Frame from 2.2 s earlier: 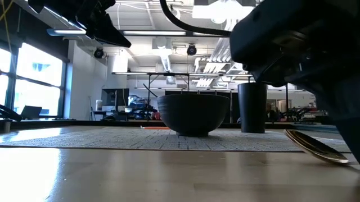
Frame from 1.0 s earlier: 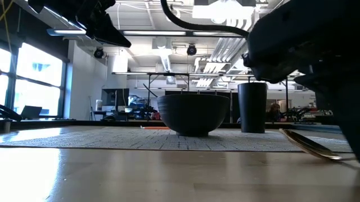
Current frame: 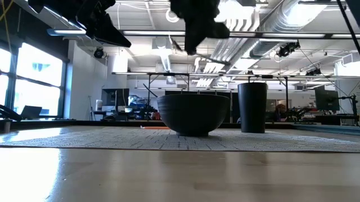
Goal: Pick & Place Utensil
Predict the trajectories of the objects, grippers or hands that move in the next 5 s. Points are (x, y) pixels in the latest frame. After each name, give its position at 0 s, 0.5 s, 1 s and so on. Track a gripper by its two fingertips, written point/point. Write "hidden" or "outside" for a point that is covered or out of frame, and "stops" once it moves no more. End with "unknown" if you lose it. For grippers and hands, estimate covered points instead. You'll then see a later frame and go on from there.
gold spoon with green handle: (205, 57) (209, 88) (204, 94) (214, 105) stops
robot's right gripper: (187, 52)/(187, 52) (194, 87)/(195, 87) (189, 92)/(190, 93) (187, 92)/(188, 93) (174, 76)/(176, 77) (159, 69)/(162, 71) (169, 106)/(174, 106) (192, 125)/(194, 124) (194, 125)/(195, 124) (202, 129)/(202, 127) (205, 129)/(205, 129)

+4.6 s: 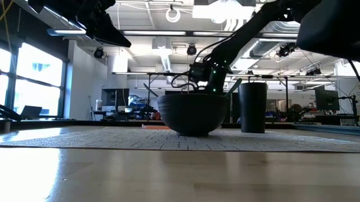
orange drinking straw: (180, 128) (182, 128) (185, 127) (187, 127) (191, 104) (198, 81) (214, 59) (241, 52) (264, 58) (264, 70) (259, 83)
robot's right gripper: (202, 129)/(201, 127) (205, 129)/(205, 129) (206, 129)/(205, 129) (207, 129)/(206, 129) (206, 115)/(206, 114) (214, 70)/(214, 69) (238, 42)/(237, 41) (265, 31)/(264, 31) (290, 38)/(289, 38) (272, 48)/(270, 46) (262, 48)/(258, 42)

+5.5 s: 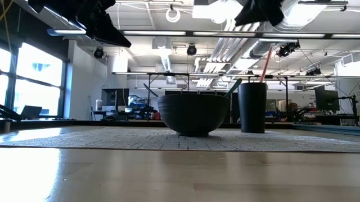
robot's left gripper: (131, 46)/(131, 46) (132, 46)/(131, 46) (132, 46)/(131, 46) (131, 46)/(131, 46) (131, 46)/(131, 46) (131, 46)/(131, 46) (131, 46)/(131, 46) (131, 46)/(131, 46) (131, 46)/(131, 46) (133, 44)/(133, 44) (115, 41)/(114, 40)
robot's right gripper: (234, 25)/(234, 21) outside outside outside (269, 14)/(269, 14) (265, 40)/(265, 40) (270, 55)/(270, 55) (277, 52)/(277, 52) (282, 61)/(282, 61) (277, 60)/(277, 60) (277, 60)/(277, 60)

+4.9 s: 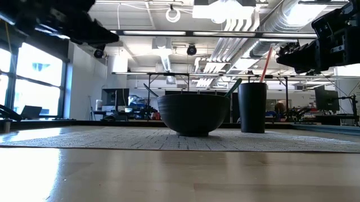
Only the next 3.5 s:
robot's left gripper: (121, 40)/(120, 39) (99, 64)/(98, 63) (95, 65)/(94, 64) stops

